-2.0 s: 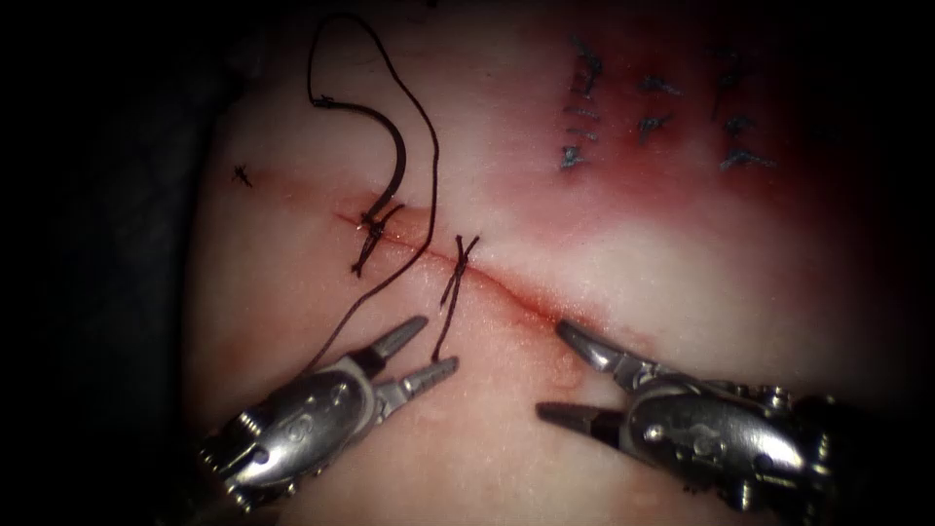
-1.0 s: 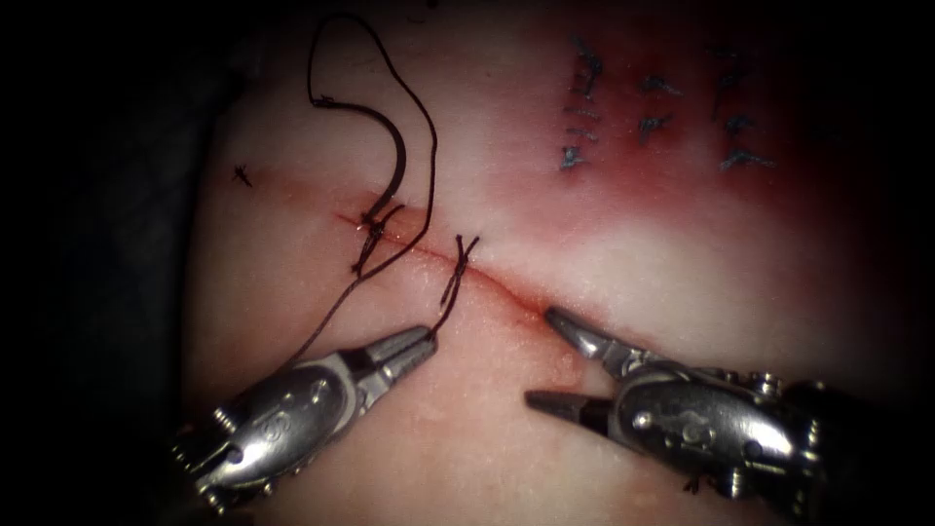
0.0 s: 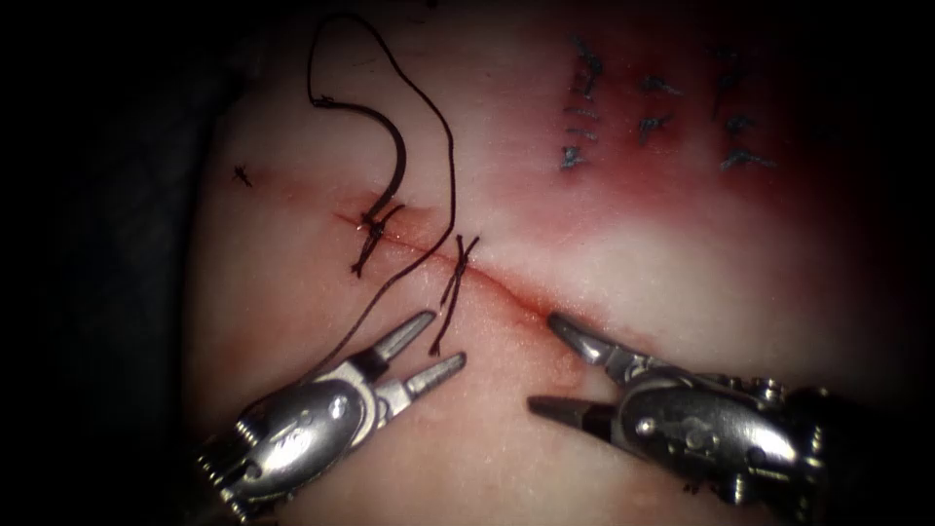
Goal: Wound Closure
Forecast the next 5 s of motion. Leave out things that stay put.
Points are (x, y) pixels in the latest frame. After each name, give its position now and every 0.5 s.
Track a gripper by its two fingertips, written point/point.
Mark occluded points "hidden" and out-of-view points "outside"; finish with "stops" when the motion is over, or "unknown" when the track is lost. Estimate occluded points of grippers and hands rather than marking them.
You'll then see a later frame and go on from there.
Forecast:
short black suture tail: (443, 329) (443, 330) (443, 330) (444, 329) (445, 328) (445, 328) (449, 332) (450, 333) (446, 325) (447, 307) (442, 304)
left gripper: (432, 316)/(463, 358) (432, 323)/(463, 364) (432, 320)/(462, 355) (437, 330)/(450, 343) (432, 320)/(443, 340) (423, 295)/(441, 334) (449, 321)/(462, 369) (462, 317)/(470, 359) (451, 331)/(452, 344) (448, 305)/(449, 318) (445, 302)/(446, 315)
right gripper: (549, 319)/(529, 403) (549, 323)/(529, 406) (549, 324)/(529, 407) (549, 326)/(527, 409) (549, 319)/(528, 404) (552, 313)/(530, 397) (551, 319)/(530, 402) (551, 319)/(531, 402) (539, 306)/(519, 390) (471, 267)/(454, 351) (407, 252)/(397, 335)

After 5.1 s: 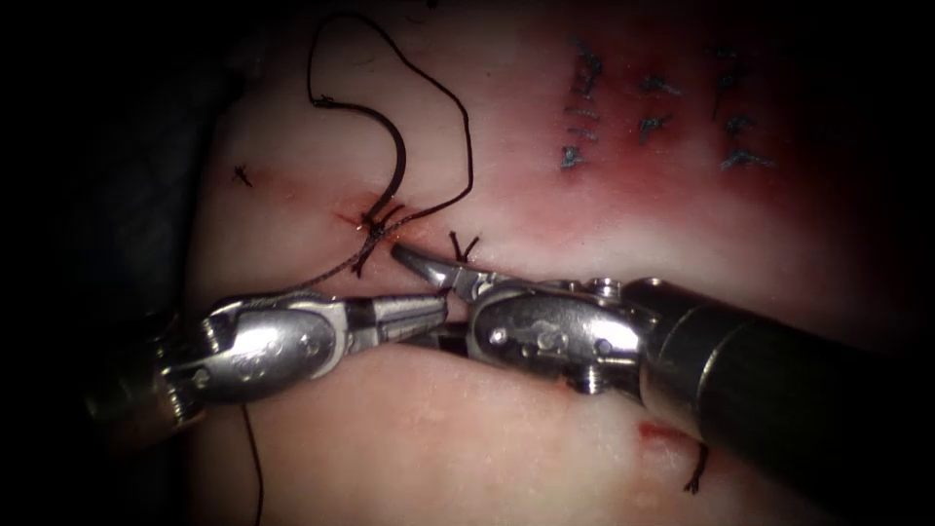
long black suture thread: (390, 222) (395, 225) (403, 229) (406, 231) (409, 234) (412, 237) stops
short black suture tail: (441, 304) (441, 310) (441, 321) (440, 321) (431, 336) (445, 408) (502, 495) (466, 481) stops
left gripper: (444, 302)/(446, 316) (445, 313)/(446, 326) (449, 329)/(450, 342) (447, 330)/(449, 343) (444, 343)/(446, 357) (468, 419)/(469, 431) (512, 502)/(515, 519) (394, 453)/(409, 501) (321, 313)/(349, 378) (295, 216)/(330, 286) (340, 181)/(373, 240)
right gripper: (394, 250)/(386, 333) (375, 243)/(369, 324) (371, 235)/(367, 314) (367, 238)/(364, 316) (352, 281)/(351, 294) (478, 283)/(469, 363) (709, 298)/(686, 381) (688, 311)/(666, 393) (682, 320)/(660, 400) (678, 328)/(656, 408) (677, 337)/(655, 415)

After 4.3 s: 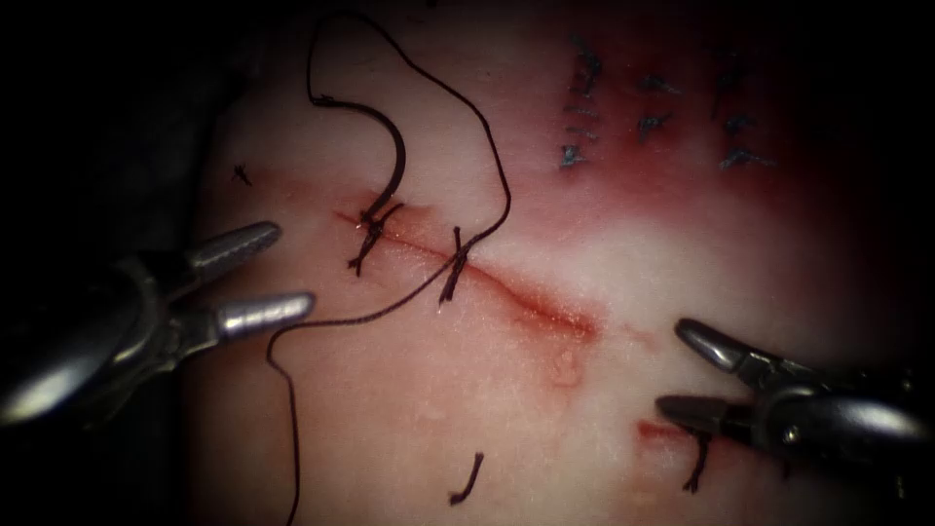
curved suture needle: (383, 146) (383, 146) (383, 146) (387, 142) (414, 117) (493, 124) (558, 223) (565, 264) (557, 267) stops
long black suture thread: (413, 240) (415, 240) (416, 241) (420, 241) (456, 247) (573, 248) (676, 240) (693, 234) (693, 234) (702, 238) (705, 240)
left gripper: (278, 229)/(313, 304) (322, 195)/(356, 258) (366, 160)/(399, 213) (400, 167)/(419, 196) (422, 158)/(429, 174) (467, 166)/(476, 191) (519, 269)/(529, 294) (527, 298)/(539, 316) (515, 296)/(526, 313) (509, 292)/(520, 307) (506, 292)/(517, 306)
right gripper: (678, 324)/(656, 405) (677, 333)/(655, 412) (677, 343)/(655, 419) (673, 351)/(652, 427) (672, 363)/(646, 442) (740, 327)/(685, 420) (774, 251)/(696, 331) (658, 227)/(560, 287) (636, 202)/(525, 237) (628, 185)/(518, 215) (611, 189)/(526, 211)

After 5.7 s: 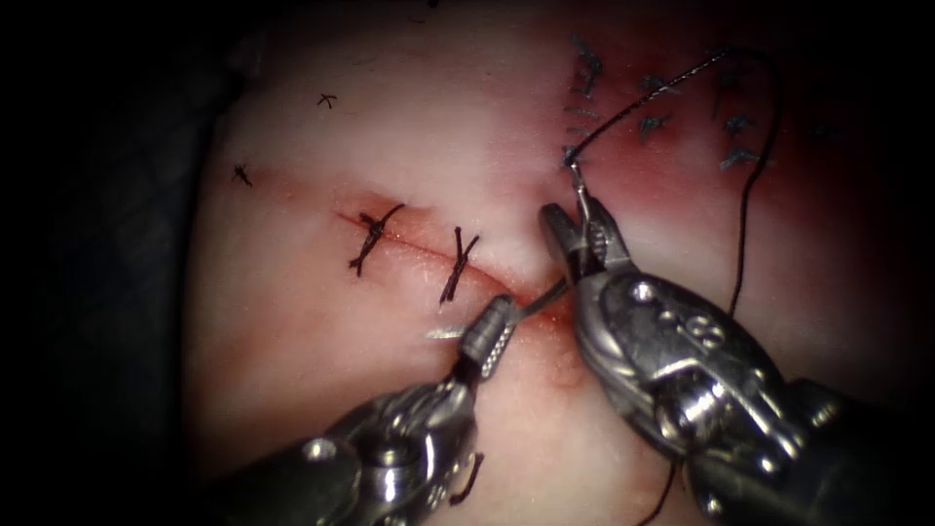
curved suture needle: (555, 272) (557, 281) (619, 269) (630, 263) (613, 229) (577, 205) (562, 207) (559, 211) (548, 215) (518, 247) (528, 275)
long black suture thread: (706, 243) (714, 254) (739, 264) (733, 270) (701, 270) (662, 278) (646, 285) (643, 292) (640, 296) (624, 317) (600, 349)
left gripper: (504, 298)/(516, 313) (457, 259)/(478, 292) (384, 302)/(426, 348) (440, 389)/(446, 403) (486, 356)/(491, 369) (513, 329)/(517, 343) (520, 330)/(524, 345) (516, 345)/(520, 359) (514, 343)/(518, 359) (504, 340)/(510, 358) (498, 340)/(504, 357)
right gripper: (589, 199)/(546, 206) (592, 206)/(557, 212) (640, 172)/(613, 195) (617, 175)/(600, 210) (595, 146)/(581, 181) (549, 133)/(536, 168) (533, 142)/(526, 172) (531, 146)/(525, 176) (524, 153)/(517, 182) (507, 190)/(495, 214) (514, 218)/(502, 241)

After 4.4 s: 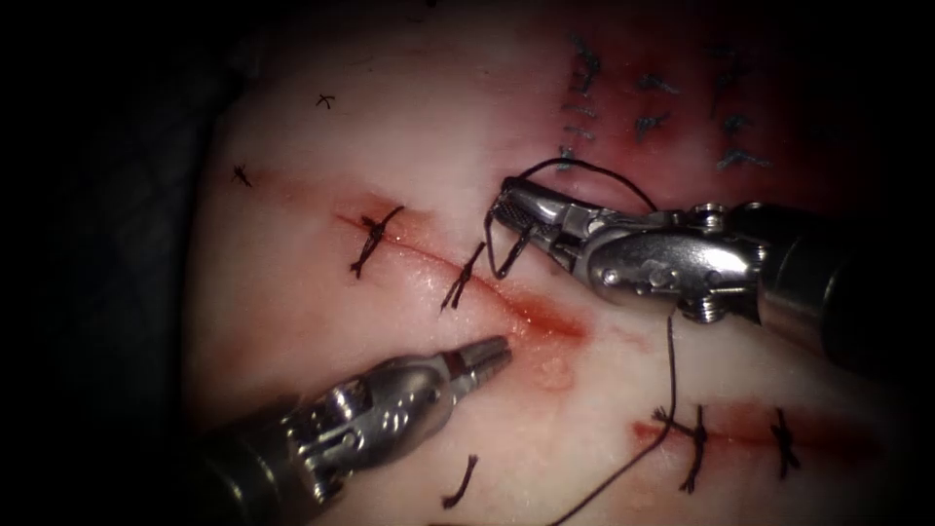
curved suture needle: (516, 241) (526, 269) (537, 297) (535, 311) (544, 318) (558, 302) (560, 265) (535, 245) (521, 253) (513, 267) (508, 289)
long black suture thread: (628, 311) (605, 342) (582, 374) (568, 389) (573, 394) (586, 395) (590, 367) (561, 305) (549, 297) (542, 307) (564, 308)
short black suture tail: (463, 484) (458, 487) (454, 490) (446, 494) (447, 494) (444, 492) (435, 491) (429, 495) (425, 500) (419, 505) (419, 507)
left gripper: (505, 340)/(511, 358) (500, 340)/(505, 357) (494, 339)/(499, 357) (492, 340)/(498, 358) (501, 340)/(507, 358) (502, 347)/(508, 364) (488, 360)/(494, 377) (475, 368)/(479, 384) (470, 373)/(475, 389) (461, 376)/(468, 392) (455, 377)/(462, 394)
right gripper: (505, 184)/(494, 209) (513, 212)/(500, 235) (520, 240)/(507, 262) (514, 259)/(501, 281) (522, 264)/(508, 286) (530, 249)/(516, 272) (529, 209)/(515, 233) (514, 178)/(500, 200) (501, 184)/(486, 203) (491, 199)/(475, 218) (489, 220)/(474, 238)

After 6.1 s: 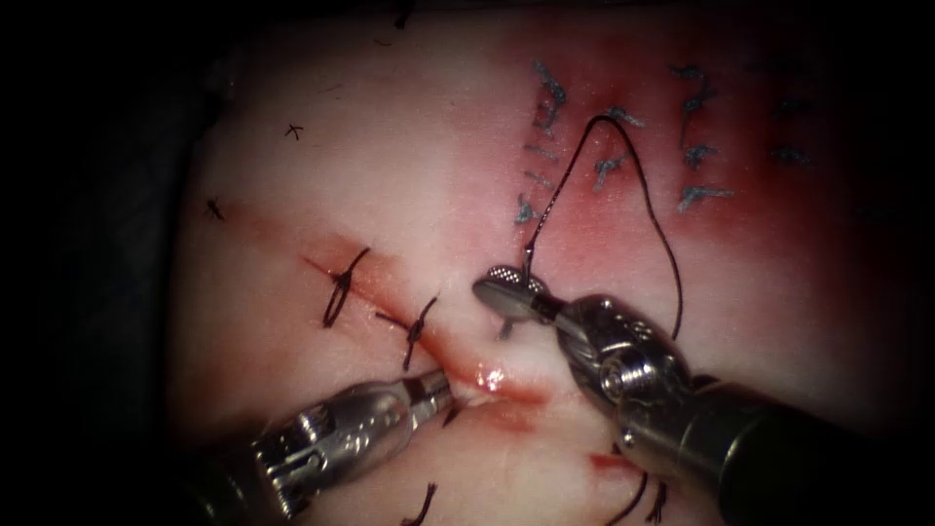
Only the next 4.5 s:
curved suture needle: (498, 342) (482, 344) (490, 356) (516, 315) (522, 306) (517, 319) (510, 329) (519, 324) (527, 316) (529, 320)
long black suture thread: (628, 304) (614, 304) (620, 309) (637, 287) (646, 291) (654, 302) (659, 304) (668, 300) (695, 300) (698, 304)
short black suture tail: (424, 510) (420, 509) (426, 508) (438, 495) (441, 492) (441, 492) (443, 492) (448, 490) (454, 488) (459, 487)
left gripper: (444, 376)/(451, 397) (443, 375)/(450, 392) (439, 377)/(443, 395) (437, 378)/(441, 396) (440, 380)/(444, 397) (439, 379)/(444, 397) (439, 373)/(446, 398) (452, 360)/(454, 403) (489, 340)/(476, 397) (532, 355)/(516, 411)
right gripper: (489, 270)/(475, 286) (466, 273)/(445, 291) (479, 283)/(440, 313) (504, 232)/(463, 278) (515, 210)/(486, 249) (513, 225)/(501, 244) (504, 238)/(480, 269) (536, 236)/(499, 286) (598, 229)/(570, 283) (600, 240)/(573, 295)

